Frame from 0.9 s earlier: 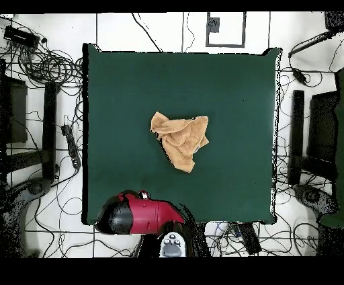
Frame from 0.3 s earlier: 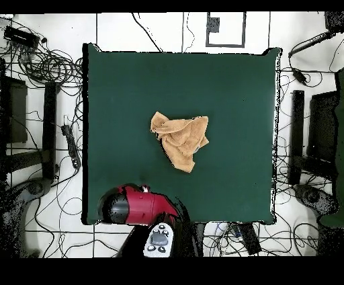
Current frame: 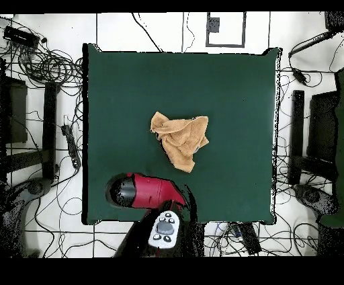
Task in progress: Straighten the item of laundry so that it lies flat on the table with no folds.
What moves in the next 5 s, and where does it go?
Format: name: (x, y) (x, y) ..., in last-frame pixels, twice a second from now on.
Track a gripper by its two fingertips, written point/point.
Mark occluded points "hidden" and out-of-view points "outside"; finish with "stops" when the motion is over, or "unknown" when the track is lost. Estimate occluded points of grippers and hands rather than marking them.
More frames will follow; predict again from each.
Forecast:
gripper: (144, 182)/(154, 182) (148, 182)/(159, 183) (151, 168)/(162, 169) (154, 155)/(166, 156) (168, 141)/(179, 142) (178, 129)/(189, 130) (173, 132)/(184, 133) (166, 133)/(177, 133) (167, 132)/(178, 132) (161, 125)/(172, 125) (160, 114)/(171, 113)

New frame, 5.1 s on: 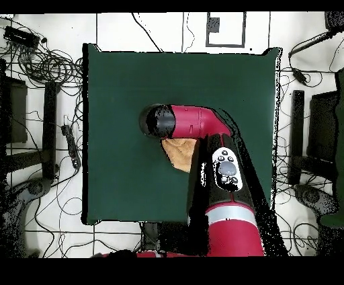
tan towel: (180, 139) (180, 139) (179, 140) (171, 142) (166, 144) (163, 145) stops
gripper: (161, 115)/(172, 114) (167, 137)/(177, 135) (161, 148)/(171, 145) (150, 155)/(159, 150) (143, 157)/(152, 151) (133, 161)/(141, 155) (97, 178)/(107, 171) (76, 189)/(88, 182) (118, 164)/(130, 161) (133, 150)/(144, 149) (128, 150)/(138, 151)

